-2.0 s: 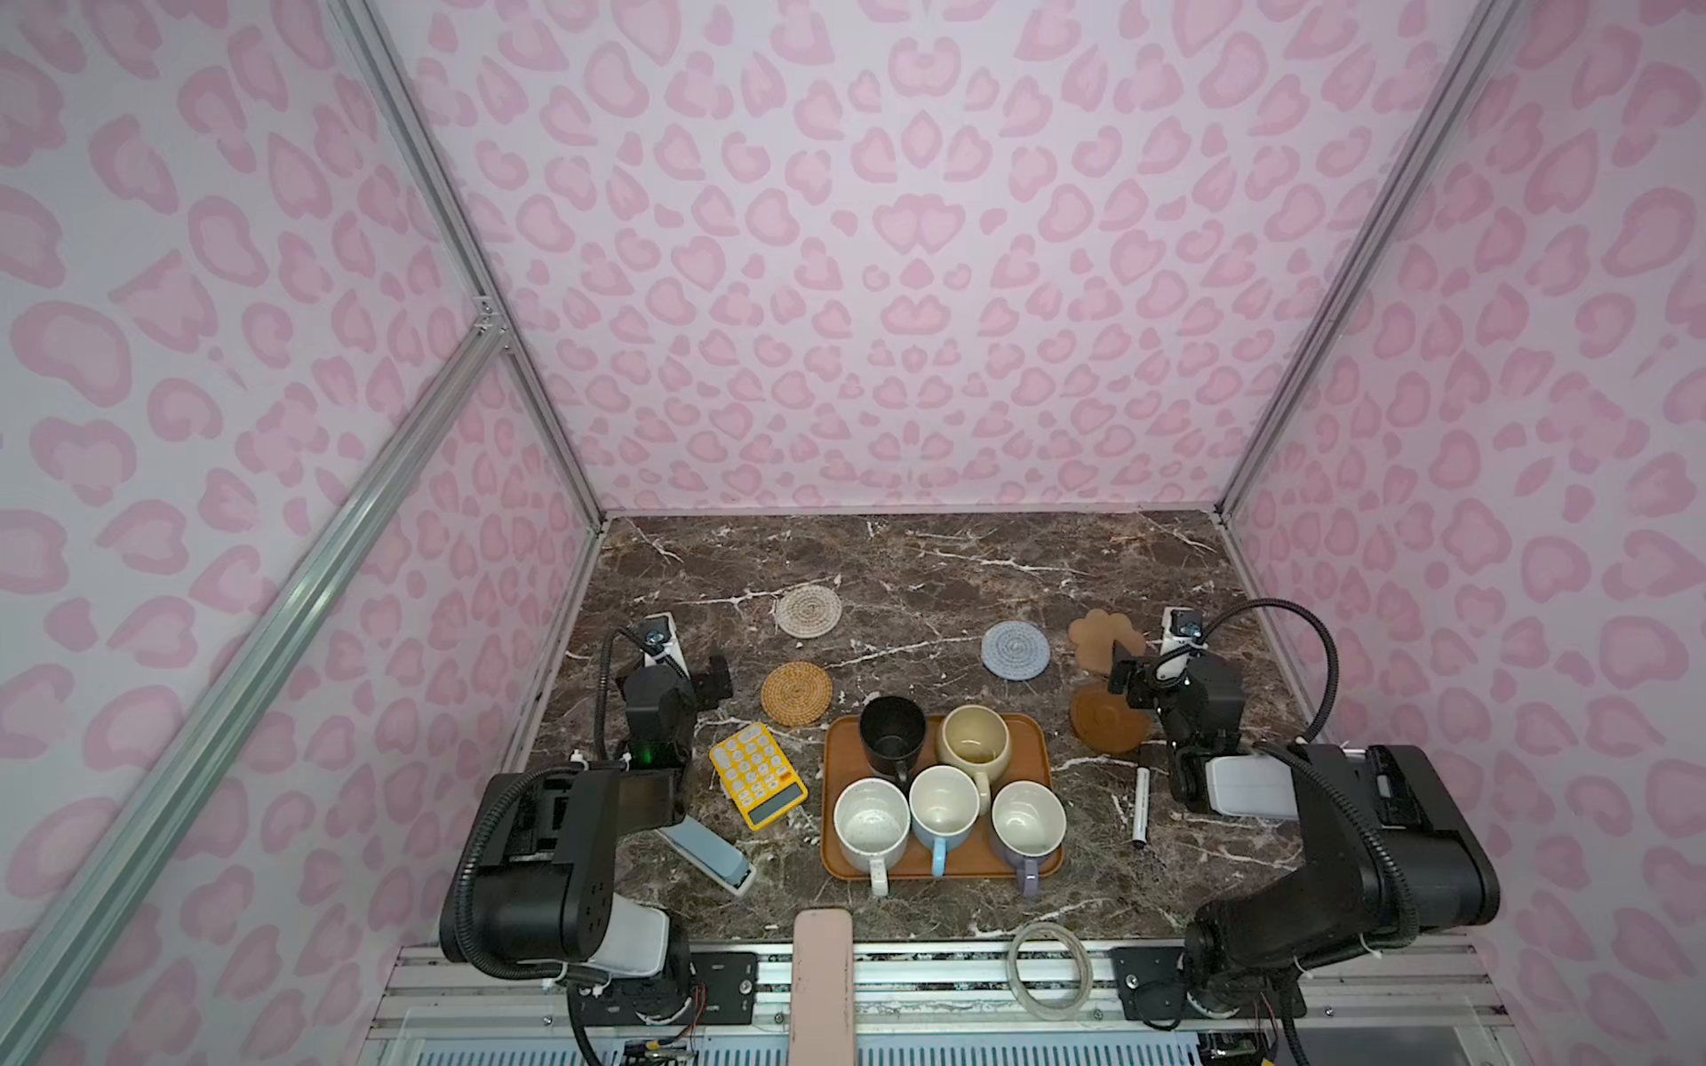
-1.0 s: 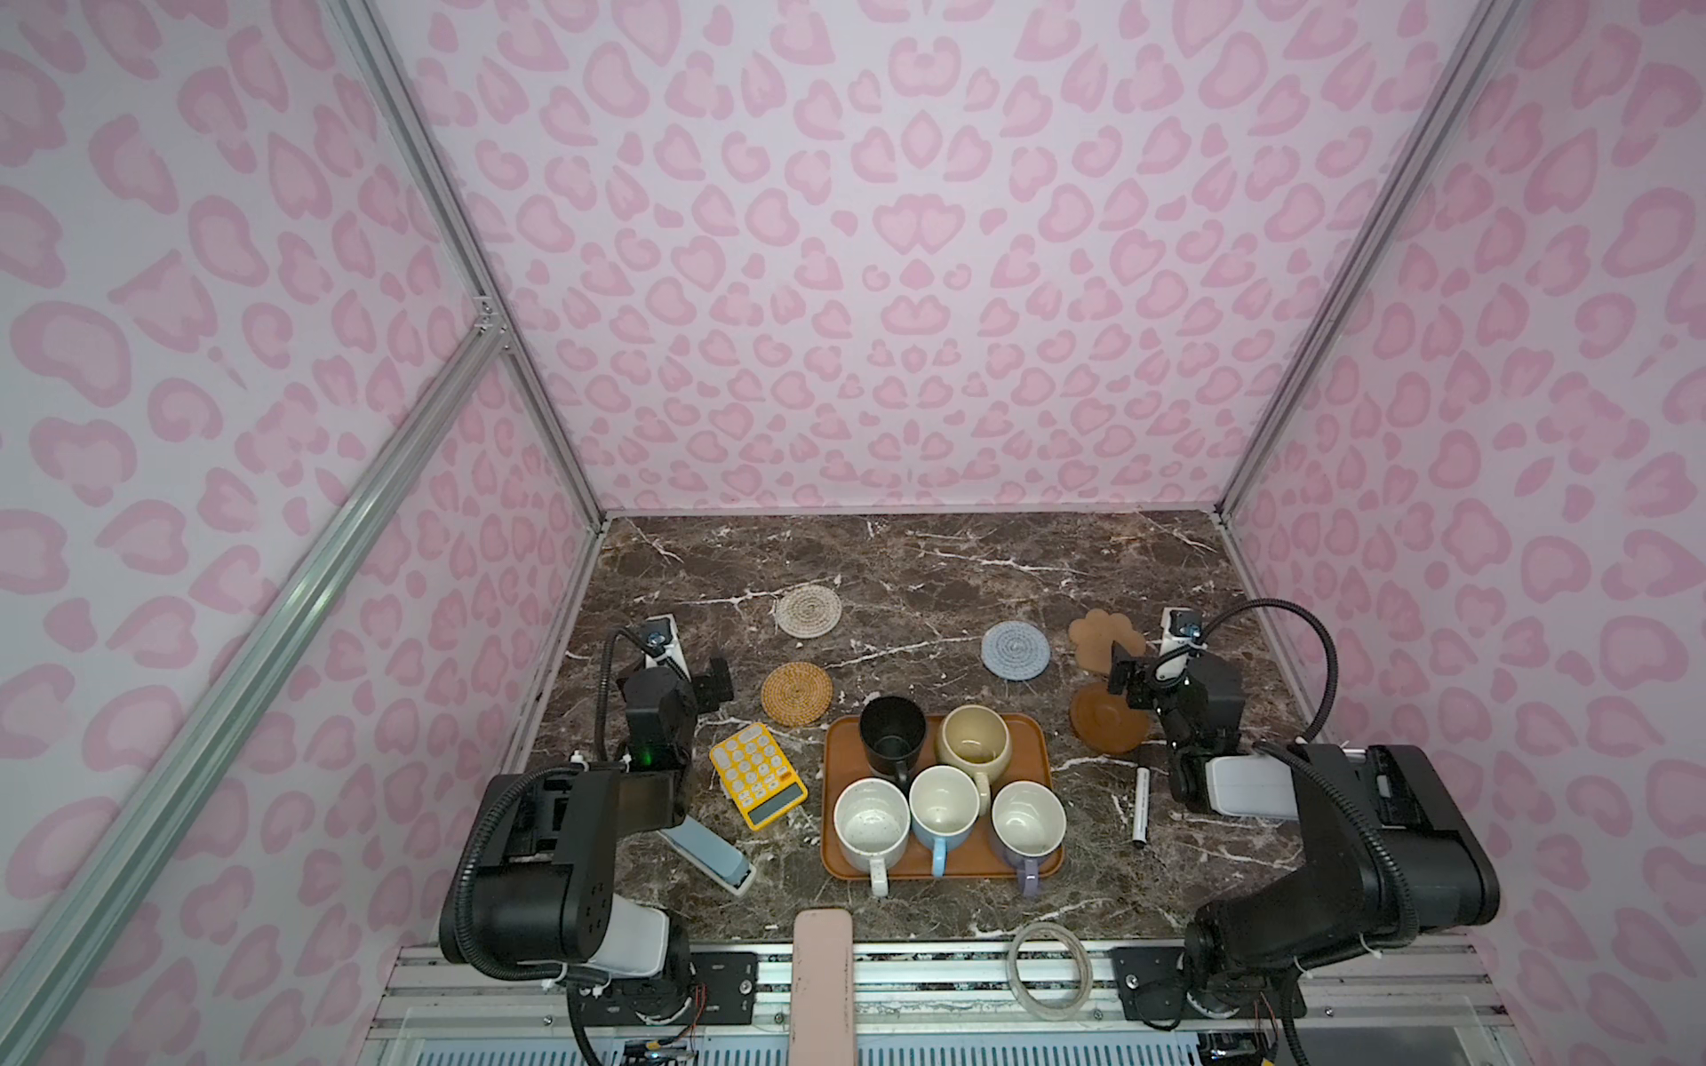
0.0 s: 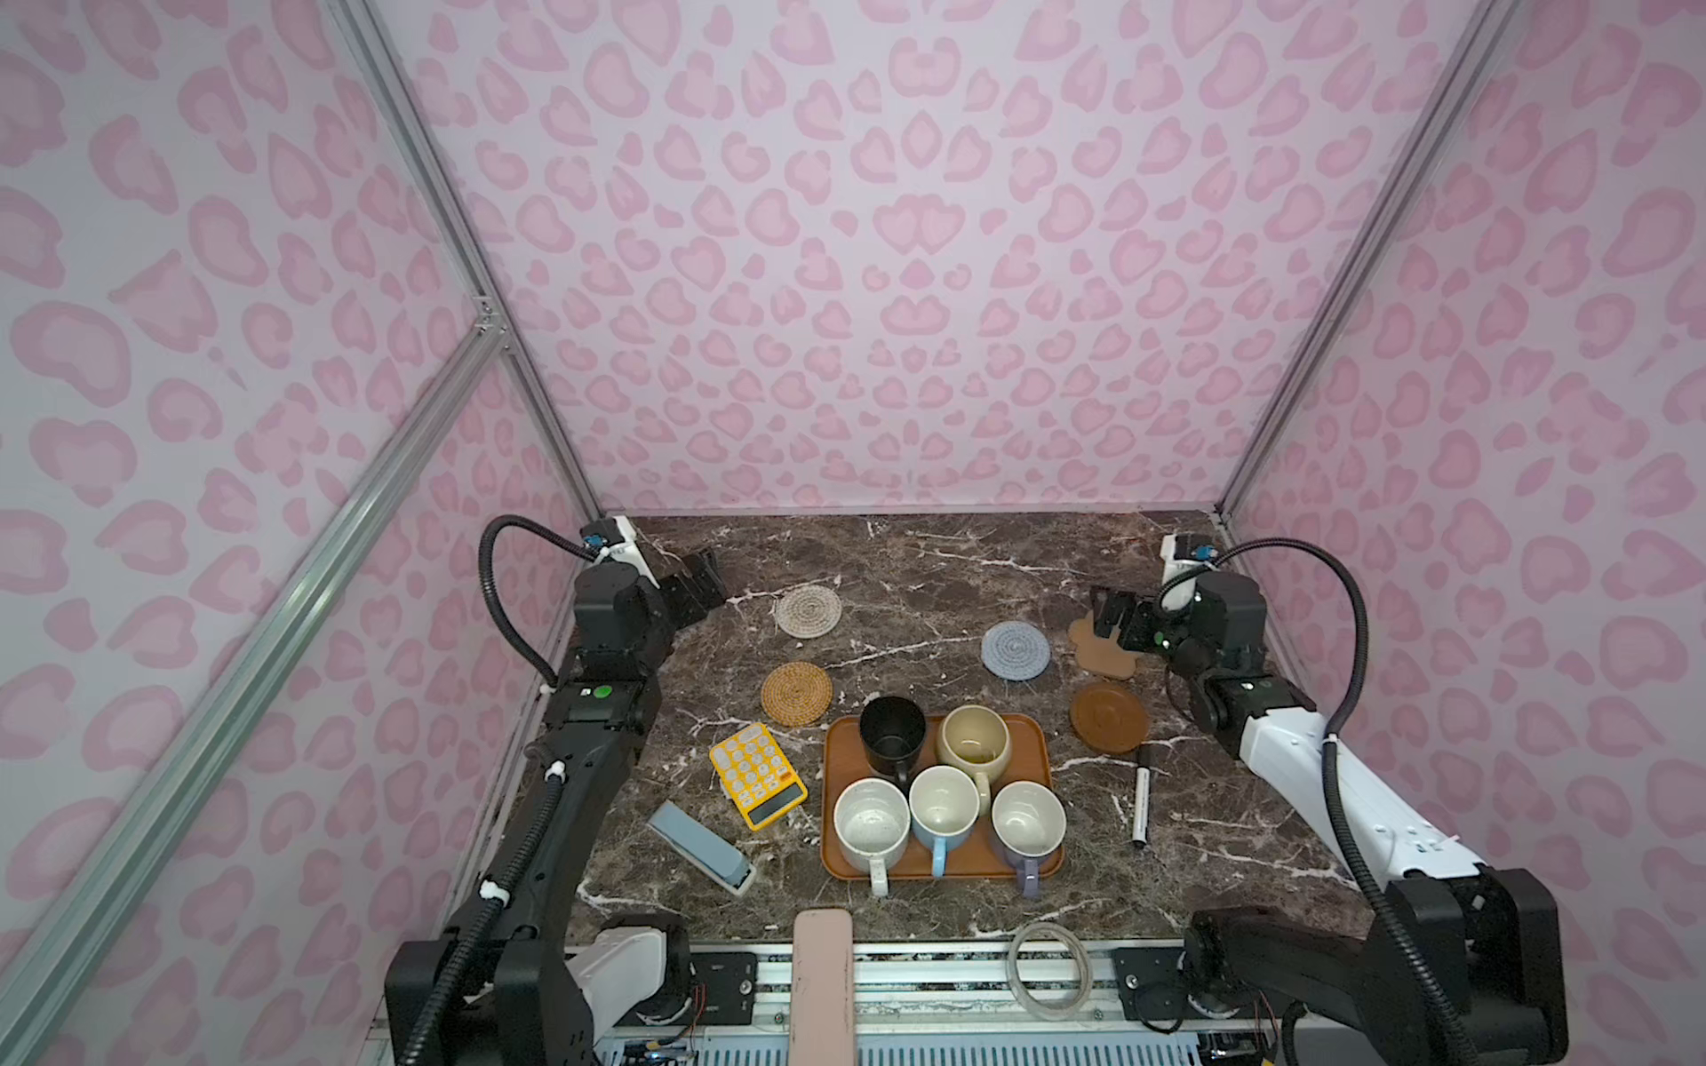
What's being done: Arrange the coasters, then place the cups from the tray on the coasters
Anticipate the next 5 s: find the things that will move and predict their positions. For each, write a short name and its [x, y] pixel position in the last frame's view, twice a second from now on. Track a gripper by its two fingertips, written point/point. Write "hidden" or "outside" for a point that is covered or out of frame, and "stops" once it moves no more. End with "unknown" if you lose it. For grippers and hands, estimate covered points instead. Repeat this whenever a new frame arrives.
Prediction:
tan wicker round coaster: [794, 693] [794, 693] [794, 693] [794, 693] [794, 693] [794, 693] [794, 693] [794, 693] [829, 690] [874, 653] [870, 634]
robot's left gripper: [648, 576]/[706, 552] [738, 597]/[796, 576] [766, 600]/[811, 588] [773, 617]/[810, 608] [765, 636]/[800, 627] [760, 615]/[804, 601] [766, 645]/[807, 631] [797, 691]/[833, 682] [836, 685]/[871, 679] [881, 646]/[912, 639] [873, 623]/[904, 615]
robot's right gripper: [1092, 589]/[1154, 598] [958, 615]/[1016, 600] [904, 647]/[959, 622] [897, 655]/[951, 630] [897, 652]/[951, 627] [903, 641]/[957, 615] [939, 637]/[998, 612] [939, 669]/[994, 642] [940, 675]/[995, 649] stops

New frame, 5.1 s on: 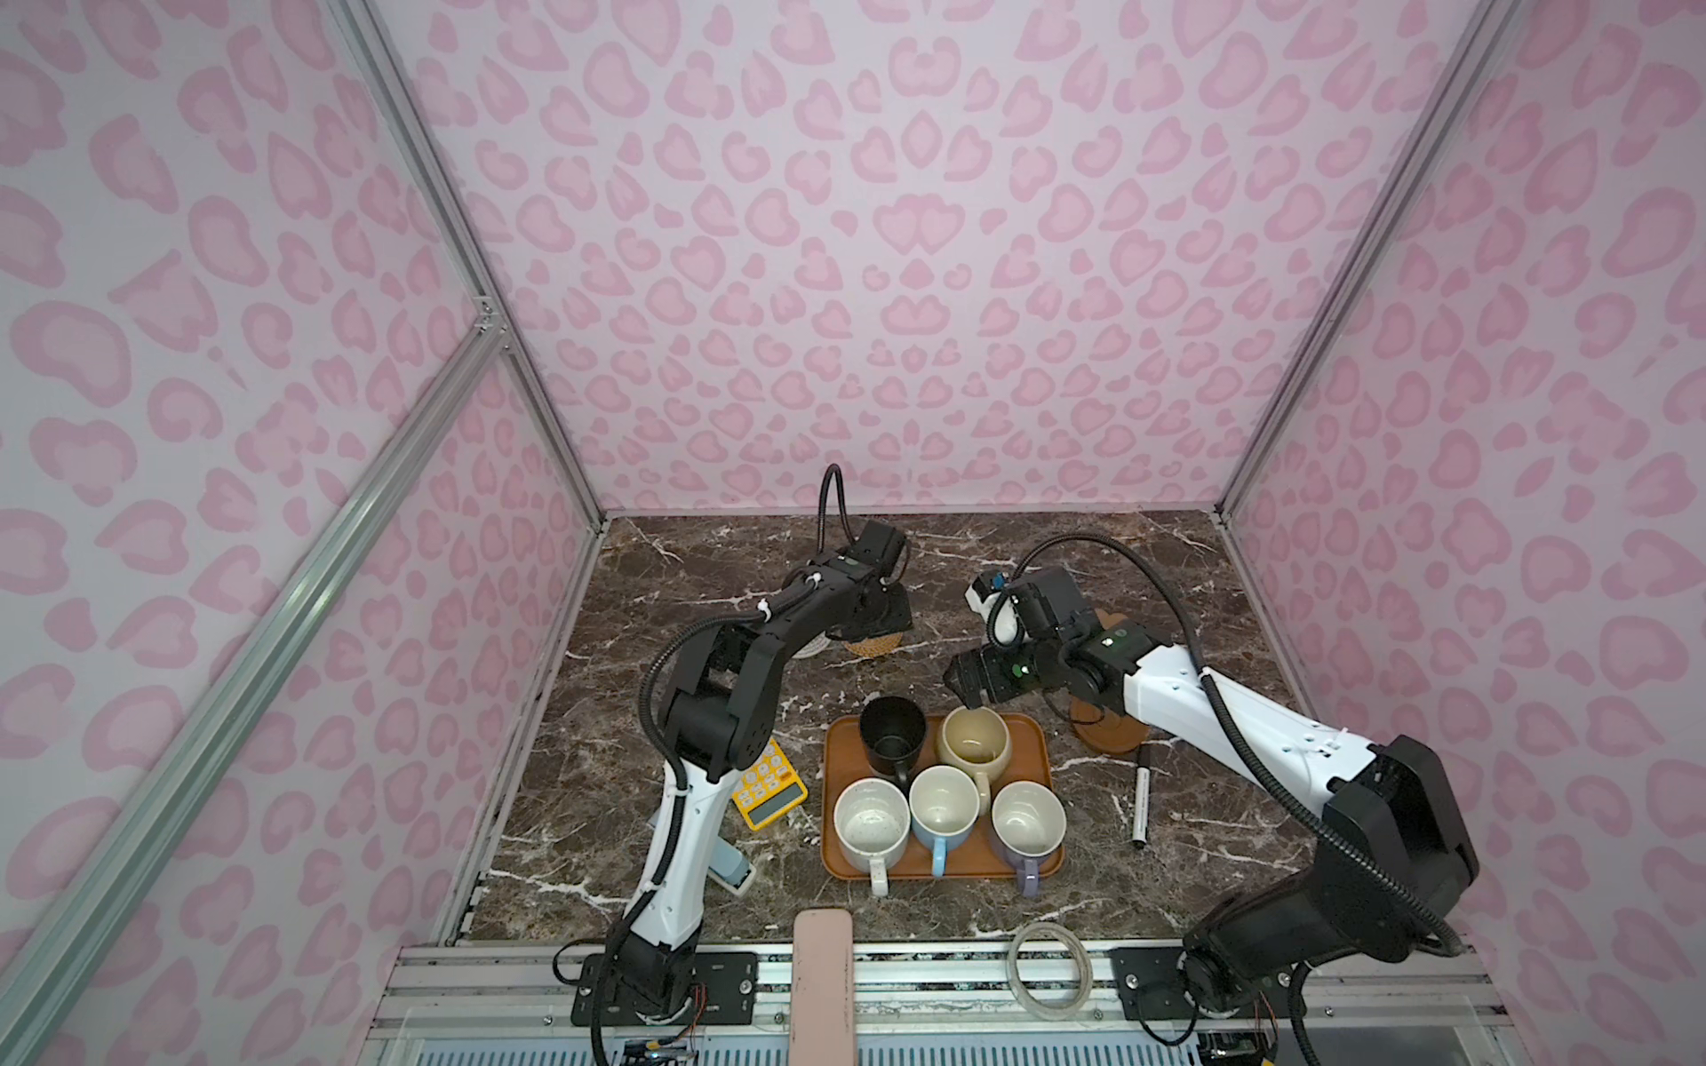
blue-grey round coaster: [1013, 650] [1013, 650] [1013, 650] [1013, 650] [1013, 650] [1013, 650] [1013, 650] [1011, 648] [996, 642] [968, 635] [946, 629]
robot's left gripper: [872, 623]/[902, 615] [867, 618]/[905, 608] [838, 573]/[894, 554] [781, 600]/[836, 576] [818, 597]/[875, 582] [858, 613]/[916, 596] [888, 616]/[944, 601] [892, 619]/[948, 603] [889, 614]/[945, 598] [868, 611]/[924, 592] [862, 617]/[917, 598]
robot's right gripper: [944, 681]/[999, 660] [939, 670]/[994, 650] [963, 645]/[1025, 632] [1011, 639]/[1072, 641] [1016, 652]/[1069, 658] [1018, 655]/[1061, 660] [1018, 652]/[1055, 654] [1013, 654]/[1041, 655] [998, 647]/[1024, 646] [968, 639]/[994, 636] [947, 635]/[972, 632]

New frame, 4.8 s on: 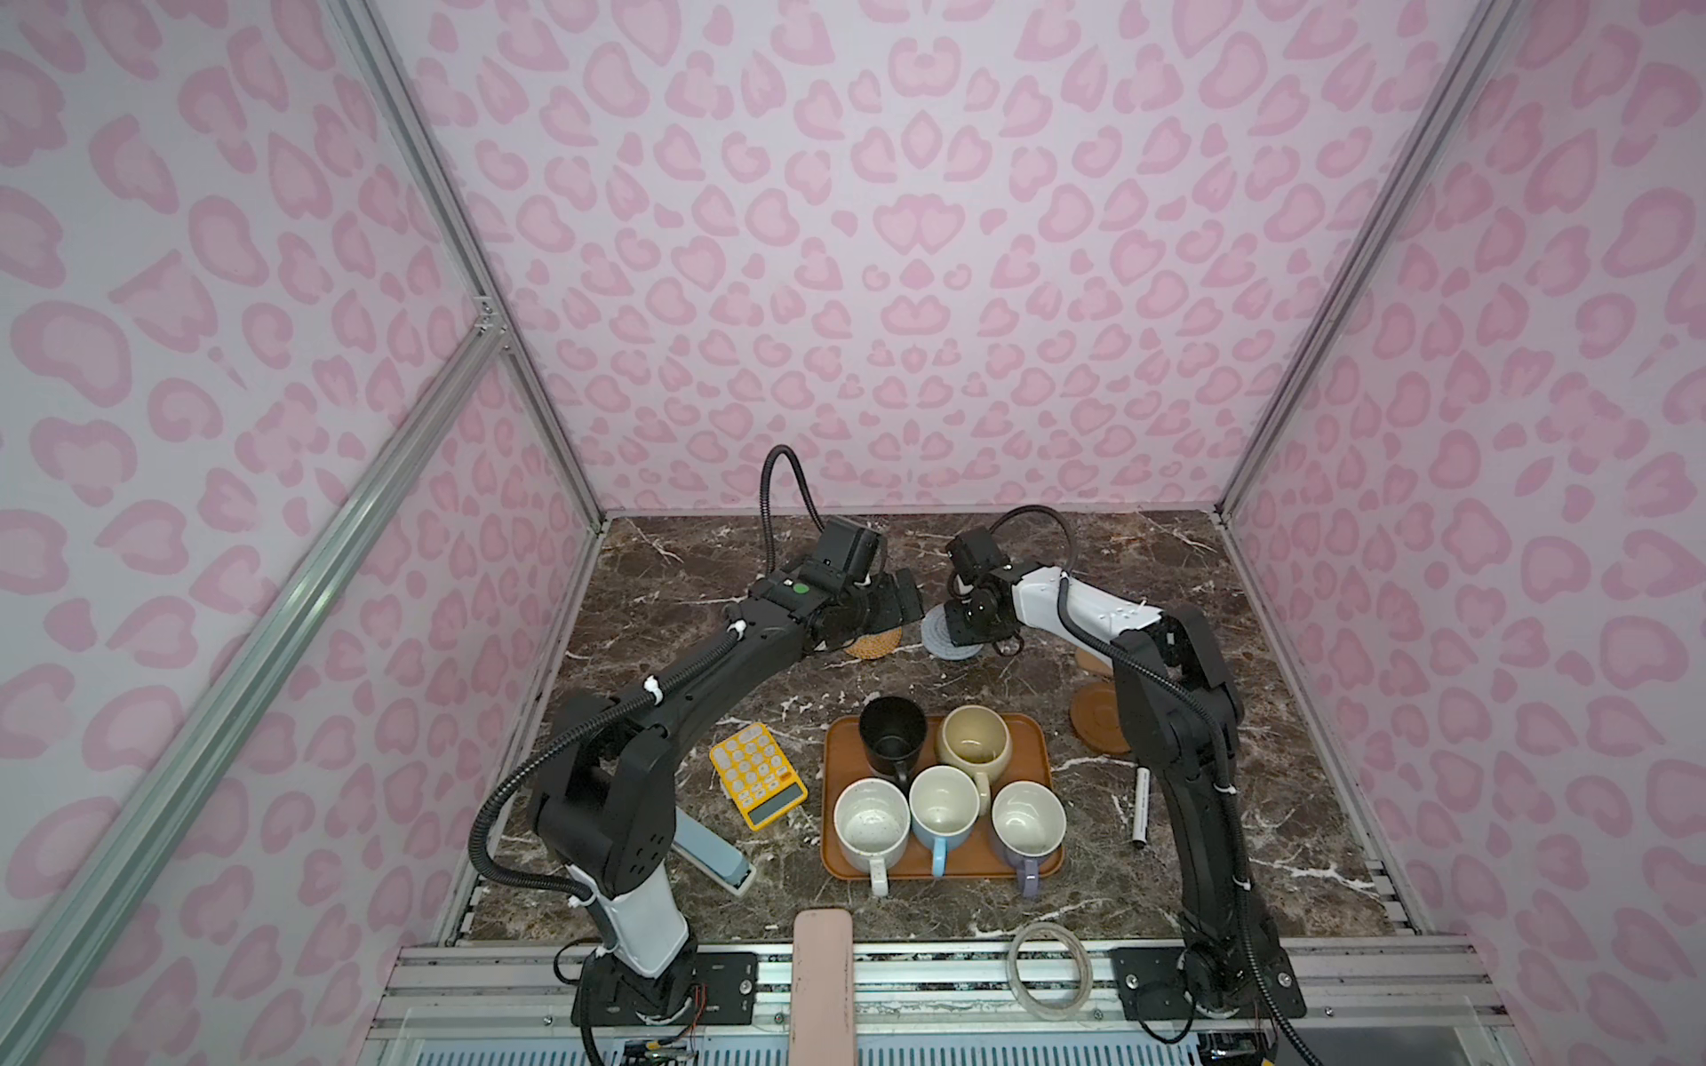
robot's left gripper: [862, 614]/[919, 595] [857, 621]/[913, 601] [855, 621]/[911, 601] [853, 622]/[909, 602] [851, 617]/[907, 597] [868, 612]/[925, 593] [920, 620]/[978, 605] [940, 609]/[999, 596] [951, 615]/[1009, 601] stops
robot's right gripper: [953, 636]/[978, 633] [939, 630]/[963, 627] [940, 633]/[964, 630] [937, 633]/[963, 630] [935, 619]/[970, 615] [988, 593]/[1055, 591] [1093, 653]/[1161, 667] [1106, 638]/[1162, 655] [1109, 631]/[1157, 643] [1107, 637]/[1142, 644] [1087, 635]/[1117, 640]

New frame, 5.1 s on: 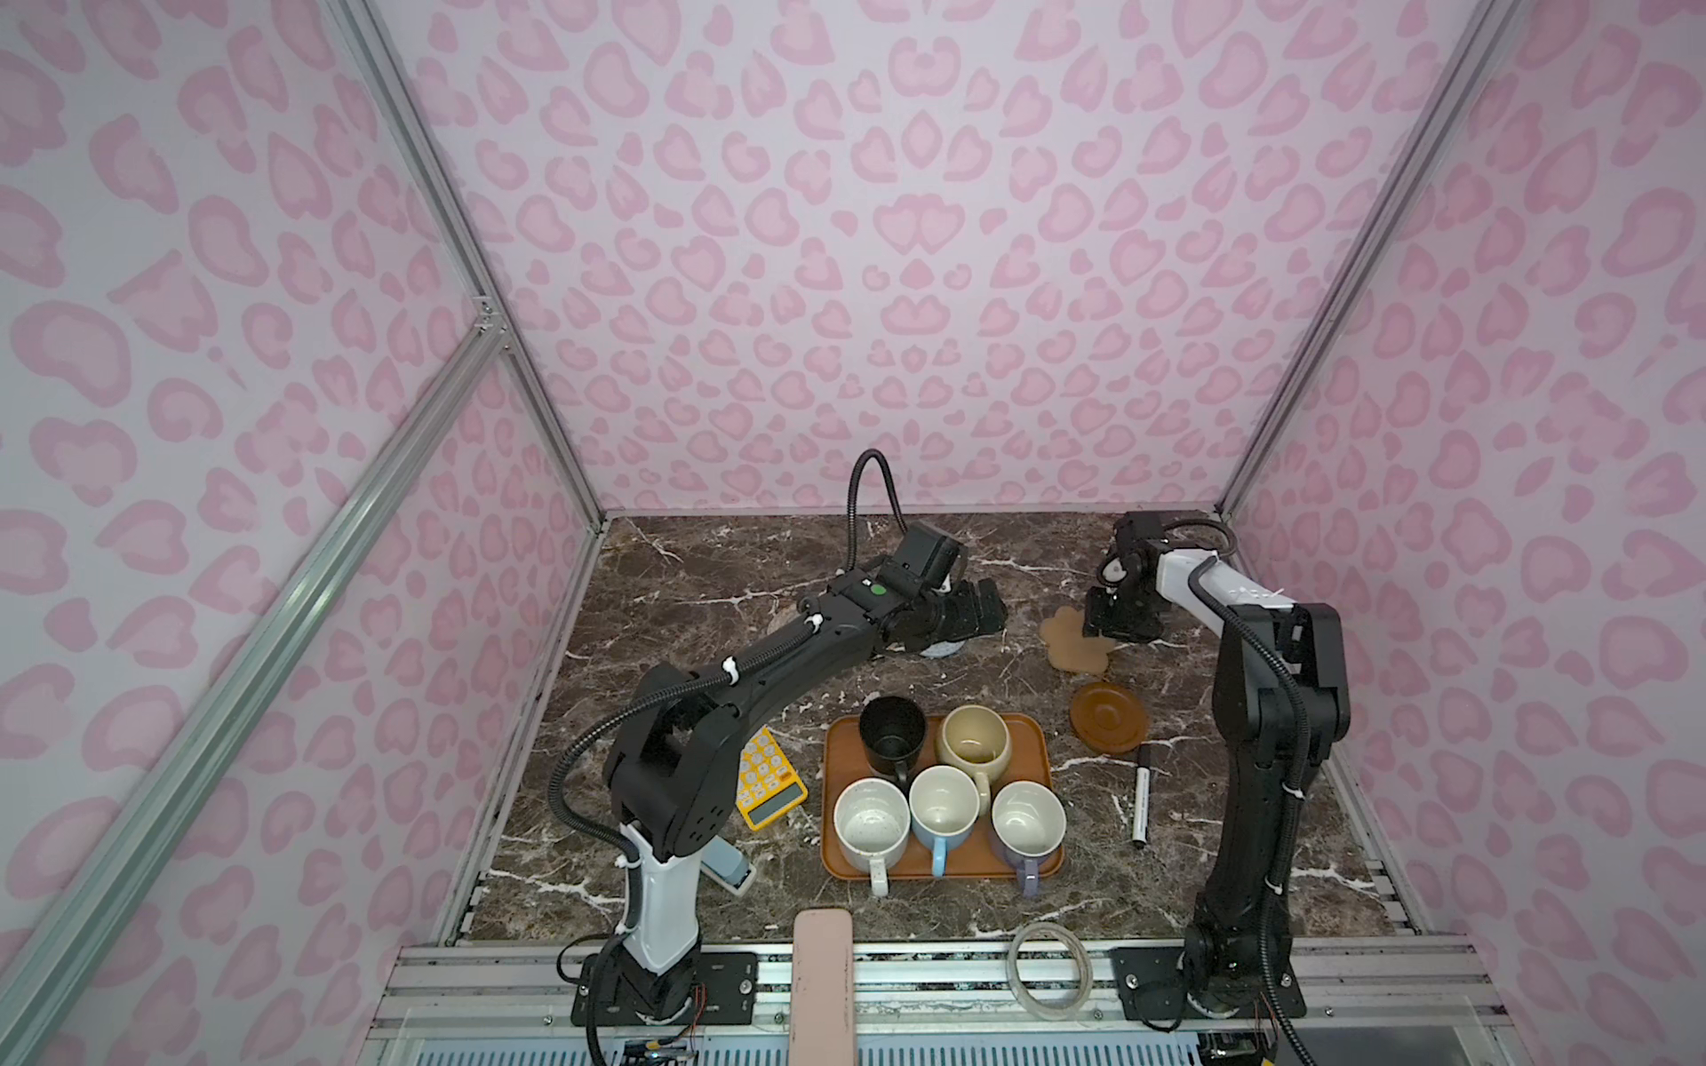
paw-shaped cork coaster: [1077, 640] [1044, 637] [1023, 634] [1011, 632] stops
robot's left gripper: [948, 625]/[1005, 609] [935, 630]/[992, 613] [927, 632]/[984, 615] [924, 631]/[980, 612] [923, 627]/[978, 608] [915, 608]/[972, 589] [948, 626]/[1008, 618] [968, 651]/[1030, 643] stops
robot's right gripper: [1082, 635]/[1111, 640] [1051, 633]/[1079, 638] [1032, 632]/[1059, 638] [1019, 630]/[1045, 637] [1016, 620]/[1050, 629] [1036, 587]/[1099, 601] [1076, 670]/[1143, 683] [1076, 714]/[1124, 726] [1081, 720]/[1116, 729] stops

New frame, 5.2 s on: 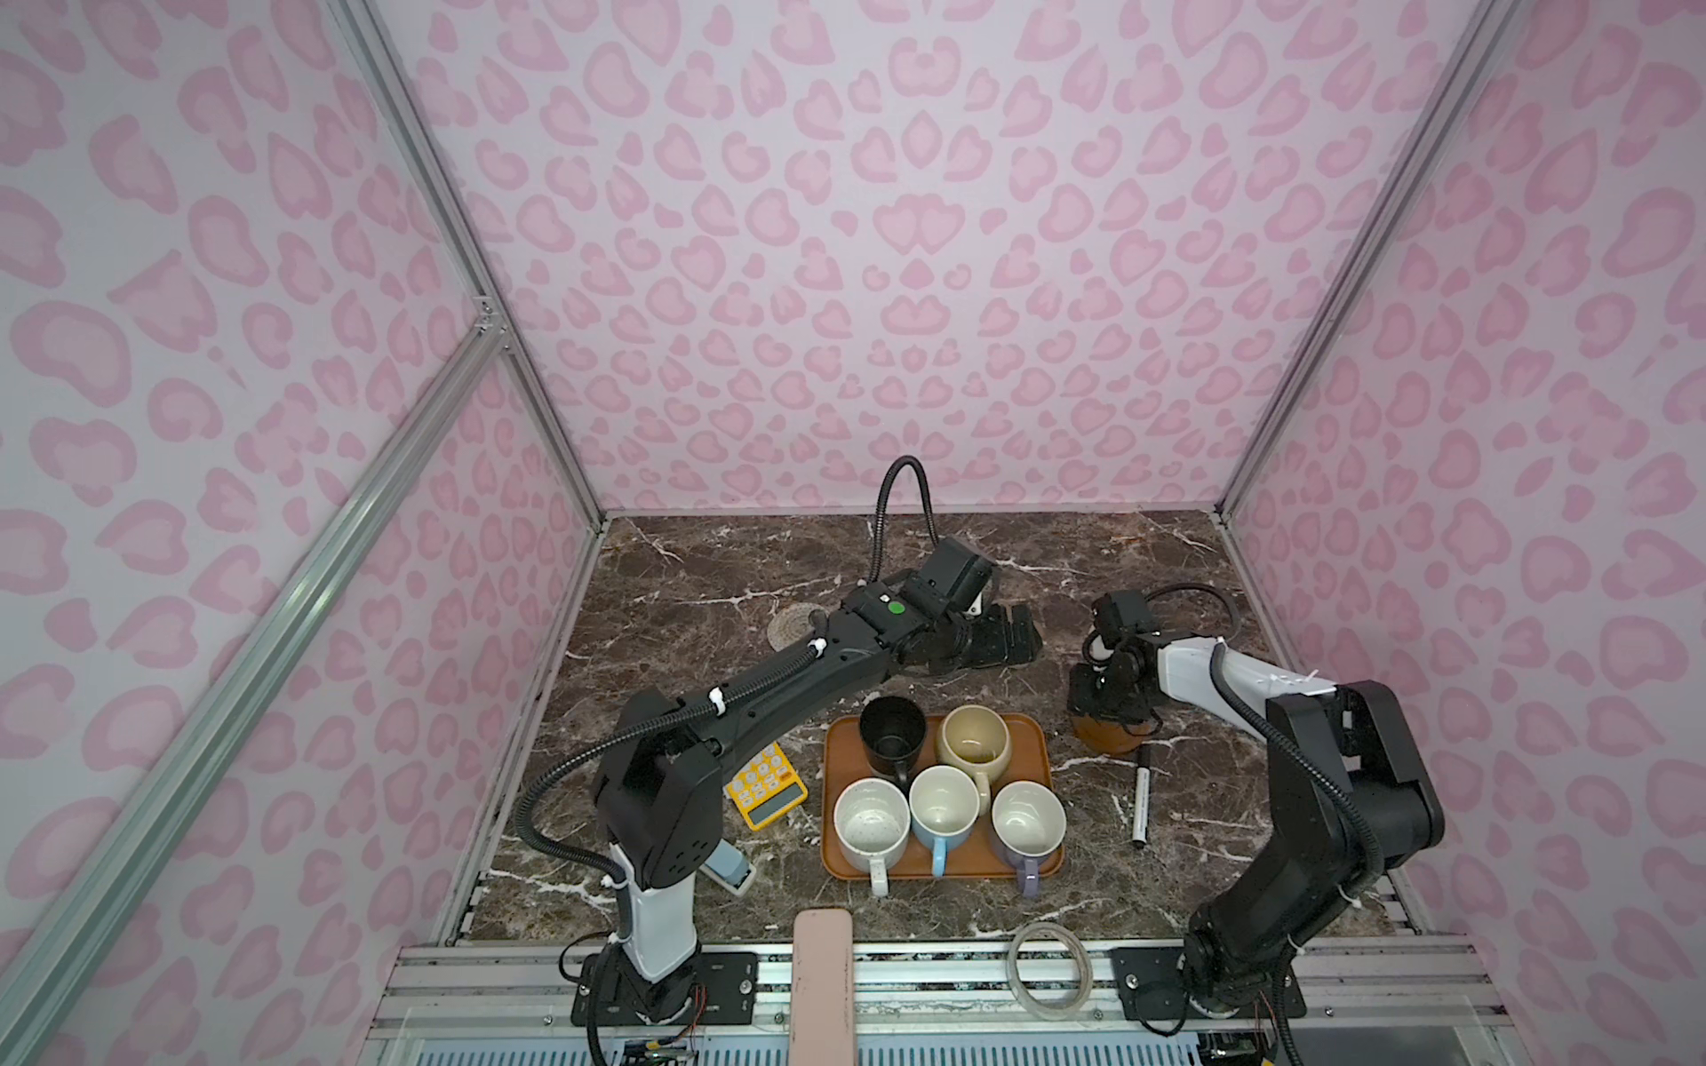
dark brown wooden round coaster: [1112, 717] [1101, 692] [1093, 668] [1087, 657] [1085, 652] [1085, 650] [1082, 648] [1082, 648] [1082, 648] [1082, 648] hidden
robot's left gripper: [979, 652]/[1039, 642] [978, 652]/[1039, 641] [964, 641]/[1025, 628] [964, 641]/[1024, 628] [964, 641]/[1024, 628] [964, 640]/[1024, 627] [958, 645]/[1018, 631] [950, 637]/[1011, 623] [876, 628]/[939, 610] [800, 650]/[859, 626] [838, 720]/[891, 700]
robot's right gripper: [1070, 709]/[1103, 714] [1061, 679]/[1092, 684] [1055, 655]/[1084, 660] [1051, 645]/[1079, 650] [1047, 641]/[1074, 646] [1048, 638]/[1074, 642] [1045, 638]/[1072, 643] [1047, 615]/[1078, 621] [1054, 582]/[1120, 587] [1057, 585]/[1113, 592] [966, 701]/[1017, 682]

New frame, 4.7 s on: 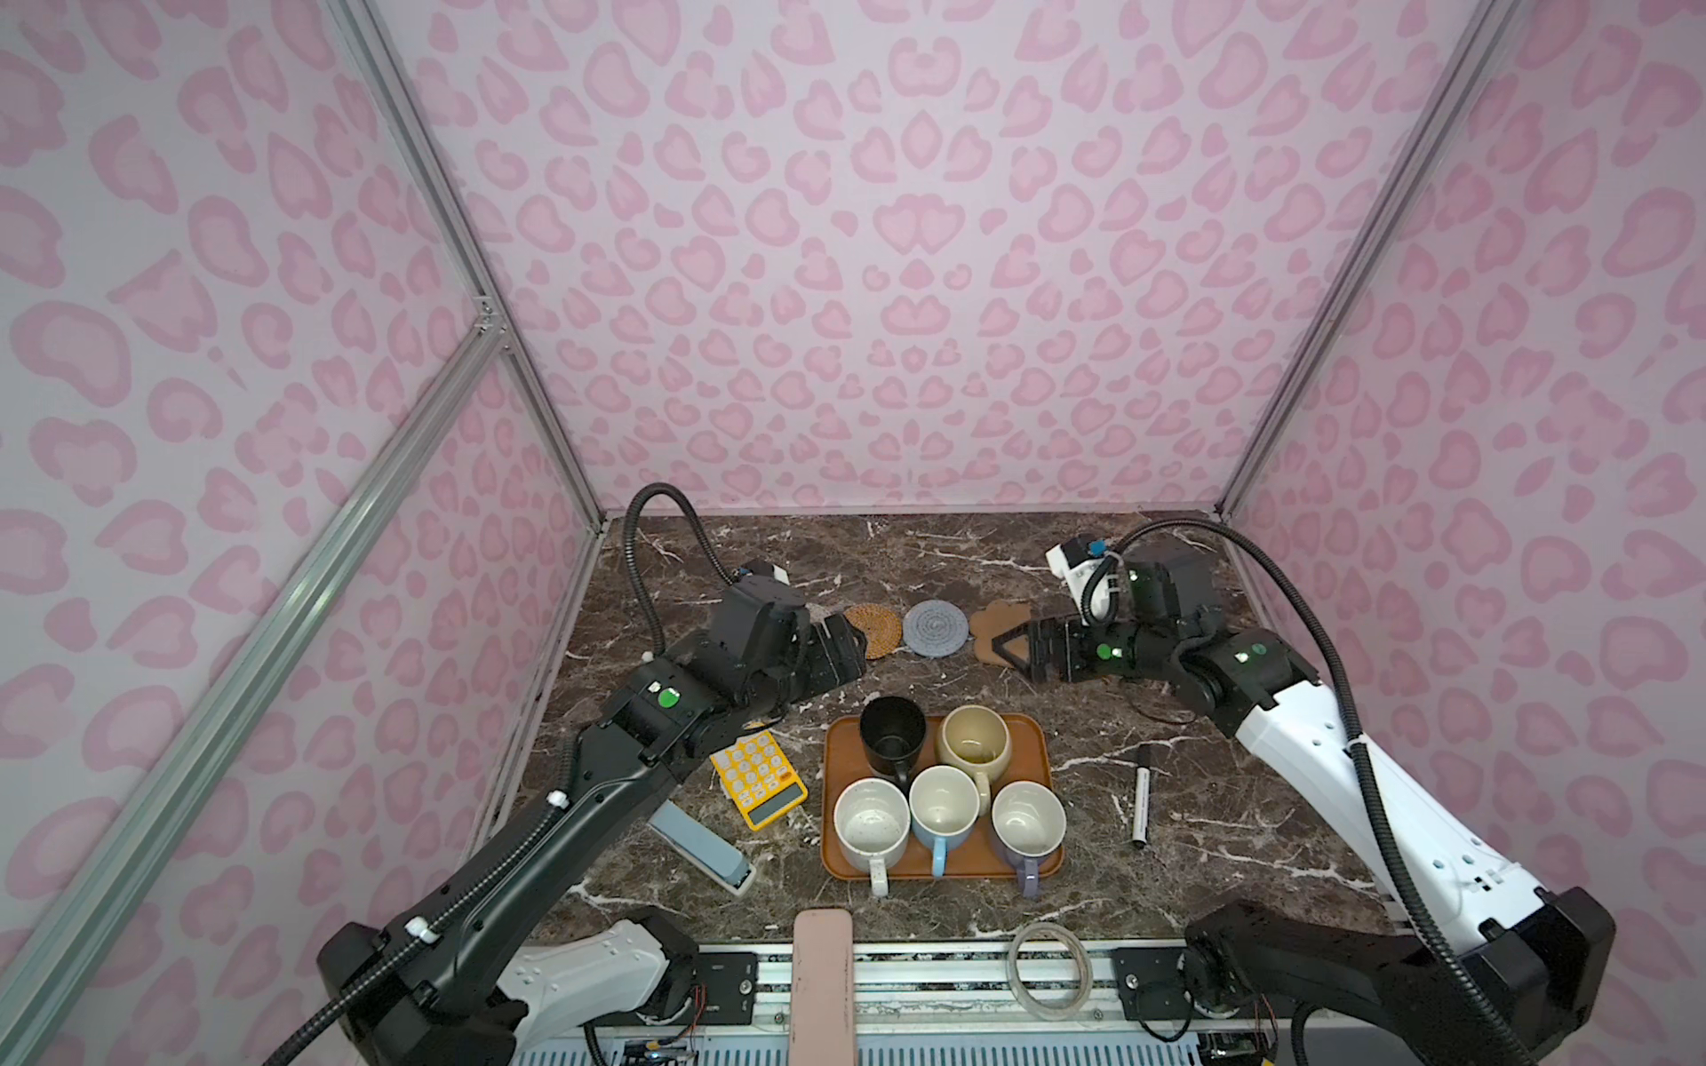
robot's left gripper: [807, 664]/[863, 641] [854, 744]/[900, 727] [890, 752]/[917, 745] [897, 763]/[922, 758] [898, 764]/[917, 760] [903, 764]/[918, 760] [905, 762]/[914, 761] stops
robot's right gripper: [995, 644]/[1047, 633] [959, 719]/[1010, 701] [961, 728]/[1013, 713] stops

